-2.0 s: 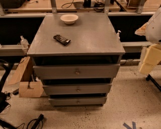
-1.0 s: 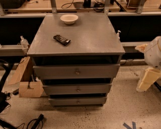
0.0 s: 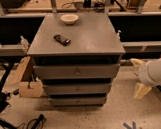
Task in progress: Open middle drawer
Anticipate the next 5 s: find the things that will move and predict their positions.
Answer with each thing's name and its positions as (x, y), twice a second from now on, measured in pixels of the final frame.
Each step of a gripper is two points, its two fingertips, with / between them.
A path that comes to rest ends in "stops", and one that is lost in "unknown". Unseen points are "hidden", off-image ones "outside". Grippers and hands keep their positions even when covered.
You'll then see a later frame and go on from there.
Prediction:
robot gripper: (131, 60)/(136, 98) (130, 61)/(135, 98) (124, 67)/(128, 101) (116, 74)/(119, 105) (110, 78)/(112, 107) (106, 82)/(109, 108) (104, 83)/(108, 108) (102, 81)/(104, 106) (100, 80)/(101, 103) (99, 81)/(99, 102) (96, 82)/(97, 99)

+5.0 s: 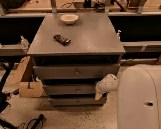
robot gripper: (96, 82)/(97, 99) (95, 85)/(95, 96) (96, 92)/(96, 97) (95, 96)/(95, 100) (95, 92)/(95, 96) (95, 83)/(95, 95) (96, 79)/(97, 102) (94, 79)/(96, 101) (94, 80)/(96, 102) (93, 80)/(95, 102) (93, 82)/(95, 100)

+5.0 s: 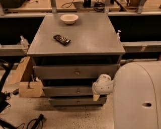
grey drawer with knob: (77, 88) (77, 89) (77, 90) (77, 91) (77, 91) (77, 92) (77, 92) (77, 93) (77, 93) stops
robot gripper: (93, 82)/(95, 100) (93, 85)/(94, 96) (93, 88)/(94, 96) (94, 89)/(94, 97) (94, 89)/(94, 98) (94, 90)/(94, 98) (94, 92)/(95, 99) (94, 93)/(95, 101) (94, 94)/(95, 101) (94, 96)/(95, 103) (94, 97)/(95, 104)

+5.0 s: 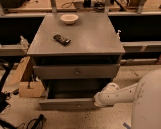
robot gripper: (94, 97)/(95, 104) (94, 100)/(95, 107) (95, 102)/(96, 108) (94, 102)/(95, 109) (95, 103)/(95, 110) (95, 103)/(95, 110) (94, 103)/(95, 110) (94, 103)/(97, 116) (93, 102)/(98, 119) (93, 100)/(99, 121) (93, 103)/(97, 118)

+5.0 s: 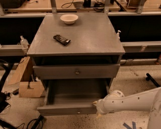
robot gripper: (93, 103)/(97, 118) (93, 103)/(95, 113) (93, 103)/(95, 111) (93, 103)/(95, 111) (93, 103)/(95, 111) (93, 103)/(95, 111) (93, 103)/(95, 111) (93, 103)/(97, 117) (93, 102)/(101, 126) (92, 99)/(100, 124) (90, 95)/(96, 112)

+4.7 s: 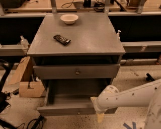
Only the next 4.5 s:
robot gripper: (91, 98)/(99, 122) (90, 94)/(94, 107) (94, 91)/(95, 97) (97, 89)/(97, 93) (94, 91)/(94, 94) (91, 93)/(91, 96) (88, 95)/(88, 98) (86, 97)/(86, 100) (86, 100)/(87, 103) (87, 102)/(87, 105)

